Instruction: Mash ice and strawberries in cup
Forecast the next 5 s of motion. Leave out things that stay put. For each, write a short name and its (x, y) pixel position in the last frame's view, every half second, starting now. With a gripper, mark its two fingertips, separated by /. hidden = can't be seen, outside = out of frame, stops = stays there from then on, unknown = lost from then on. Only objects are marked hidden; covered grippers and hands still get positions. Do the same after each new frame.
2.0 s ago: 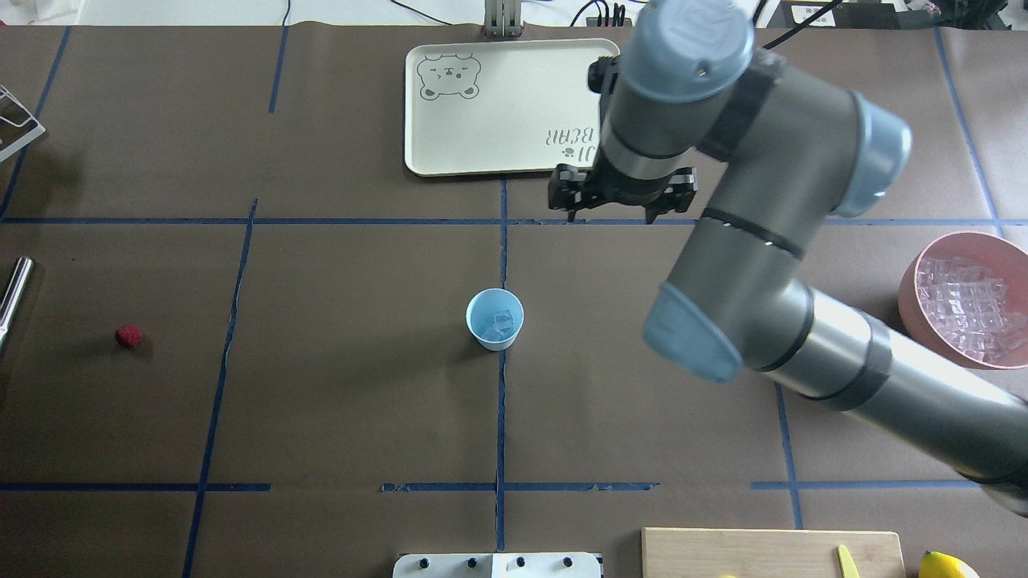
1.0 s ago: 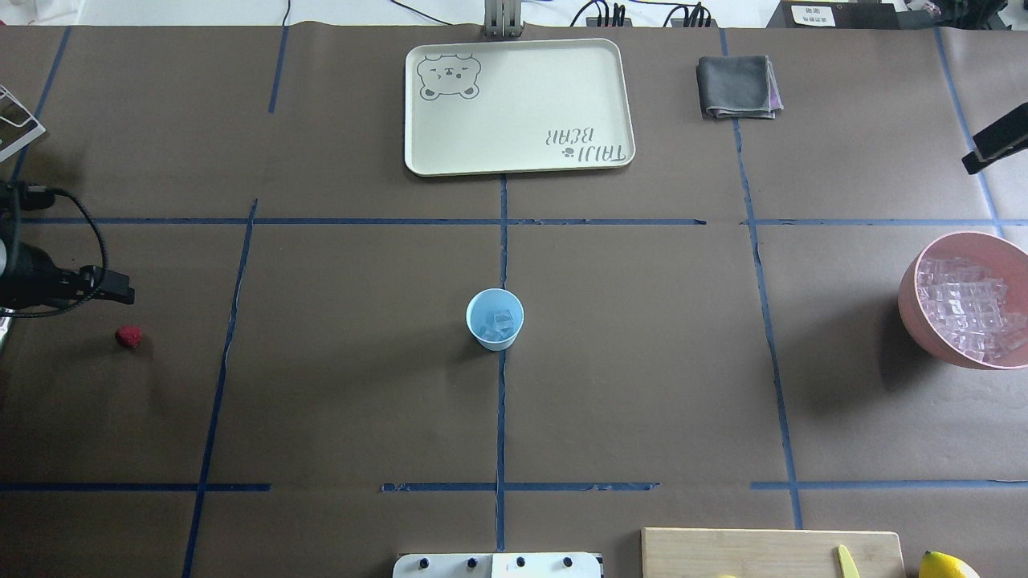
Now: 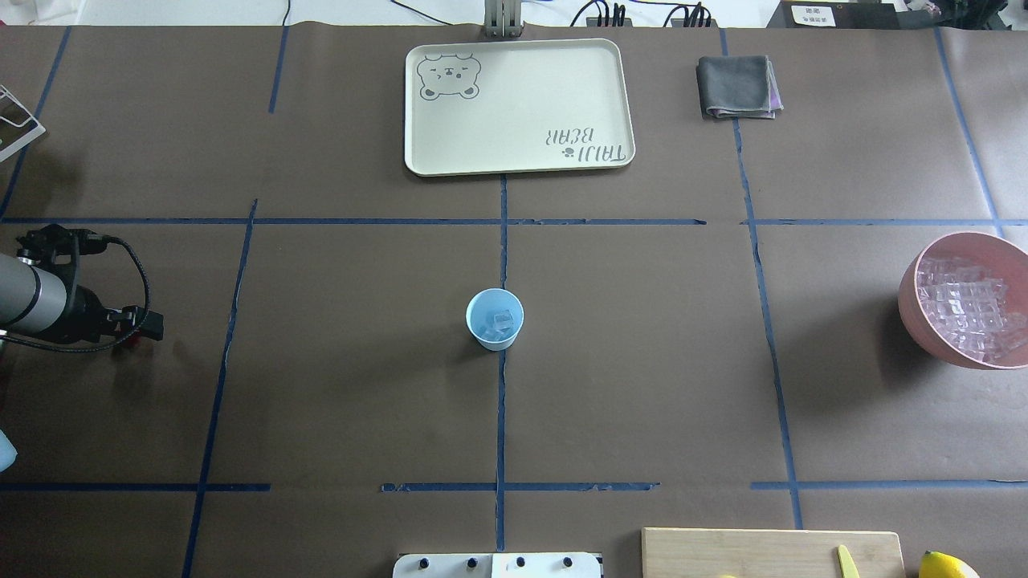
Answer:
red strawberry: (128, 336) (128, 336) (129, 336) (150, 331) (238, 302) (327, 274) (463, 252) (497, 266) (494, 287) (491, 306) (492, 318)
robot's left gripper: (106, 336)/(163, 334) (107, 337)/(162, 336) (113, 336)/(162, 335) (123, 332)/(148, 332) (116, 308)/(138, 306) (265, 265)/(289, 261) (464, 254)/(487, 248) (491, 271)/(513, 266) (482, 283)/(504, 278) (481, 309)/(503, 304) (485, 316)/(507, 310)

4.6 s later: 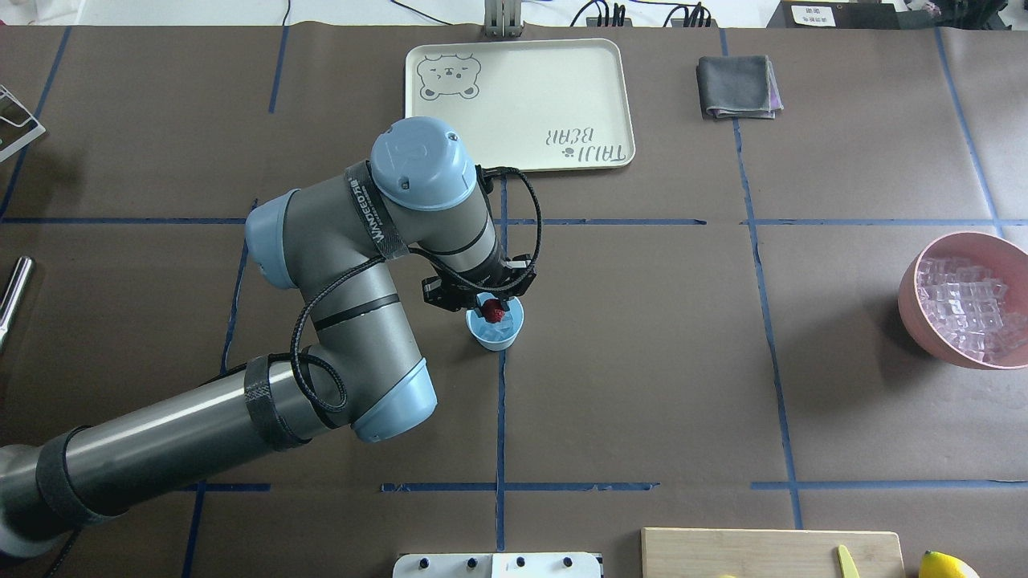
red strawberry: (493, 310) (492, 321) (491, 331) stops
robot's left gripper: (483, 312)/(505, 307) (485, 316)/(506, 311) (464, 317)/(523, 303) (445, 292)/(509, 274) (341, 250)/(406, 234) (189, 210)/(256, 202) outside/(46, 217) outside outside/(22, 273) outside/(46, 296) outside/(43, 300)

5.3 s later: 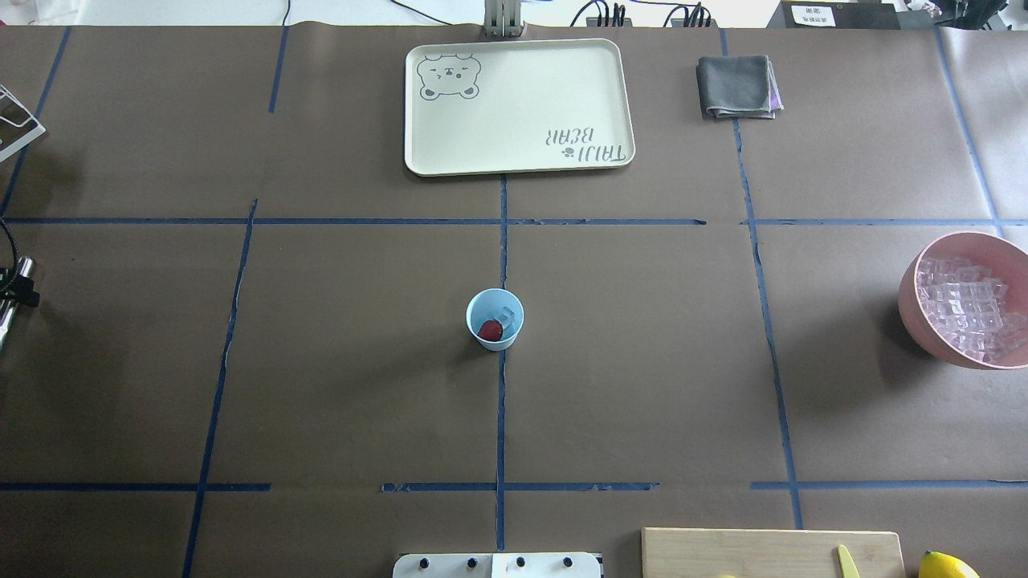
steel muddler with black tip: (8, 315) (10, 315) (28, 298) (115, 246) (201, 196) (276, 165) (338, 192) (387, 189) (443, 222) (477, 236) (487, 258)
robot's left gripper: outside/(41, 302) (13, 304)/(31, 304) (36, 277)/(54, 277) (102, 205)/(119, 209) (215, 166)/(234, 175) (278, 135)/(298, 145) (341, 165)/(358, 176) (385, 163)/(402, 175) (438, 198)/(455, 211) (479, 209)/(496, 222) (486, 237)/(503, 249)

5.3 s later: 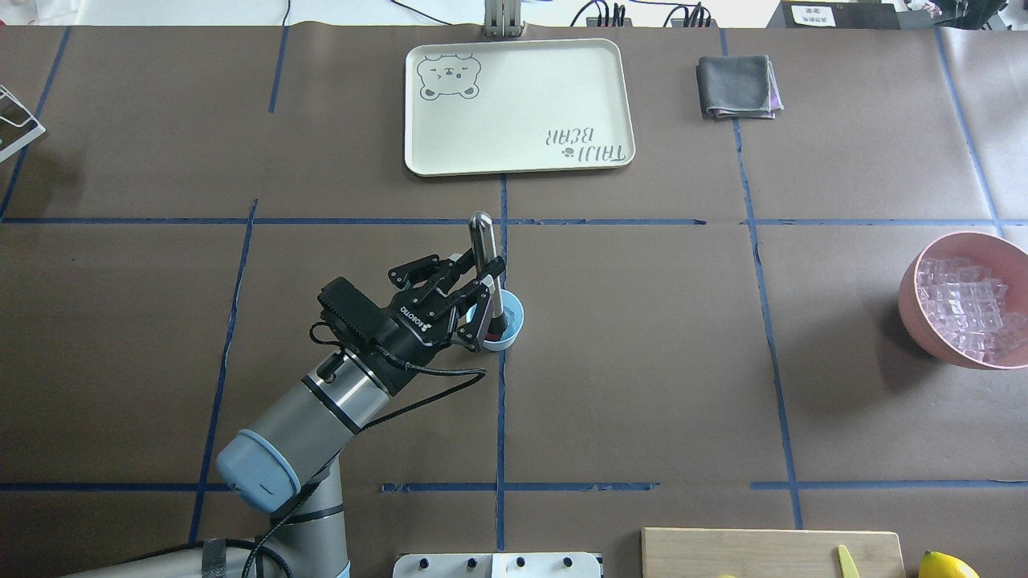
steel muddler with black tip: (488, 275) (492, 276) (496, 278) (497, 279) (493, 281) (492, 276) (463, 236) (433, 195) (382, 168) (236, 196) (98, 230)
robot's left gripper: (487, 249)/(504, 261) (487, 251)/(503, 262) (496, 252)/(512, 264) (497, 253)/(514, 264) (494, 254)/(511, 266) (492, 247)/(508, 258) (479, 212)/(497, 223) (469, 171)/(487, 182) (385, 129)/(398, 130) (242, 172)/(253, 166) (108, 211)/(121, 203)

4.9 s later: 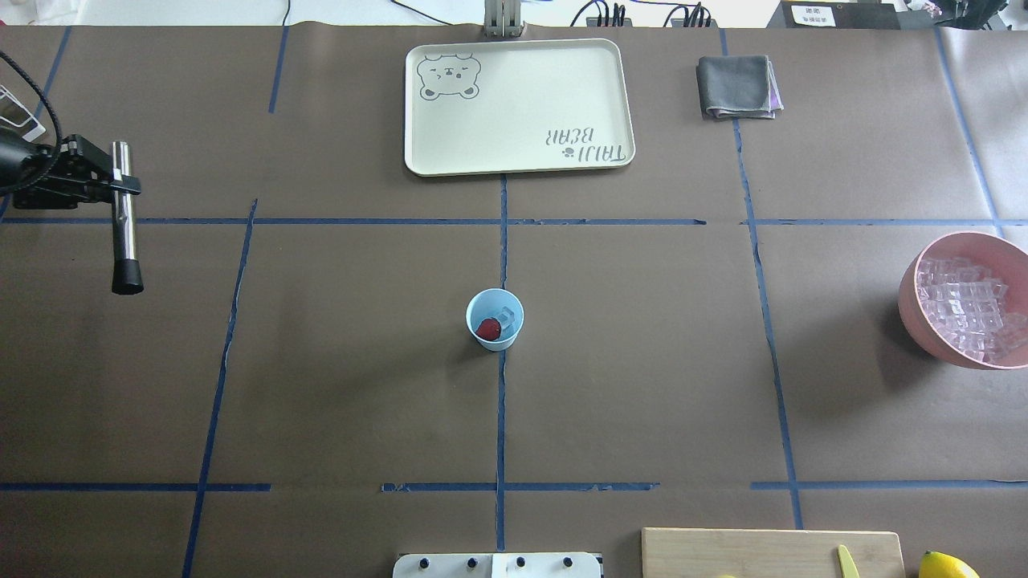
steel muddler with black tip: (124, 218) (54, 258) (1, 294) (0, 308) (0, 315) stops
robot's left gripper: (133, 202)/(146, 193) (62, 248)/(77, 244) (9, 274)/(26, 274) outside/(13, 290) (2, 301)/(21, 302) outside/(29, 302) outside/(35, 304) outside outside outside outside

